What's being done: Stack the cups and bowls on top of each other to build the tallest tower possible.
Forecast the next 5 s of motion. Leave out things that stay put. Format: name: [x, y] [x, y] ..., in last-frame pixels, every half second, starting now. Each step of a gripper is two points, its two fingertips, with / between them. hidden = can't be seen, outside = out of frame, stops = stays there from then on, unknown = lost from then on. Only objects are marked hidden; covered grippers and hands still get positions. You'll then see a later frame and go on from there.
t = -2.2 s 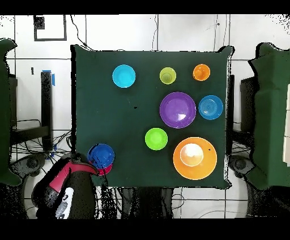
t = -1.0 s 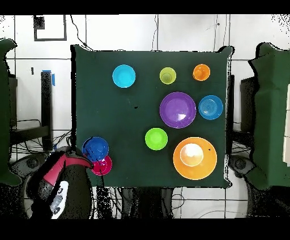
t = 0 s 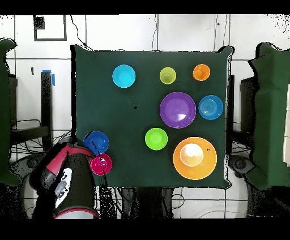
dark blue bowl: [96, 143] [97, 141] [101, 142] [104, 142] [106, 139] stops
gripper: [86, 149]/[86, 149] [85, 146]/[85, 146] [92, 148]/[92, 148] [96, 149]/[96, 149] [97, 145]/[97, 145] [95, 144]/[101, 140] [96, 143]/[102, 140] [91, 140]/[99, 137] [76, 150]/[84, 147] [62, 157]/[70, 154] [66, 138]/[75, 135]

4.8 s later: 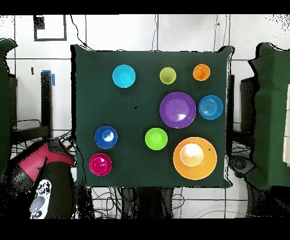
gripper: [63, 148]/[71, 144] [71, 126]/[80, 124] [80, 115]/[89, 113] [88, 110]/[97, 110] [94, 105]/[103, 105] [97, 102]/[107, 101] [110, 101]/[120, 99] [127, 102]/[136, 101] [127, 108]/[136, 107] [126, 116]/[135, 115] [128, 116]/[137, 115]

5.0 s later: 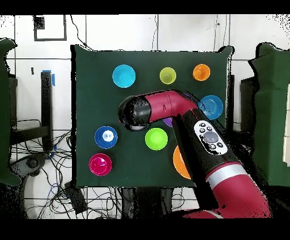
gripper: [128, 117]/[137, 115] [133, 114]/[142, 112] [137, 111]/[146, 109] [139, 111]/[148, 109] [140, 111]/[149, 109] [143, 108]/[152, 106] [145, 106]/[154, 103] [146, 110]/[155, 107] [145, 116]/[154, 113] [144, 122]/[152, 119] [142, 123]/[150, 120]

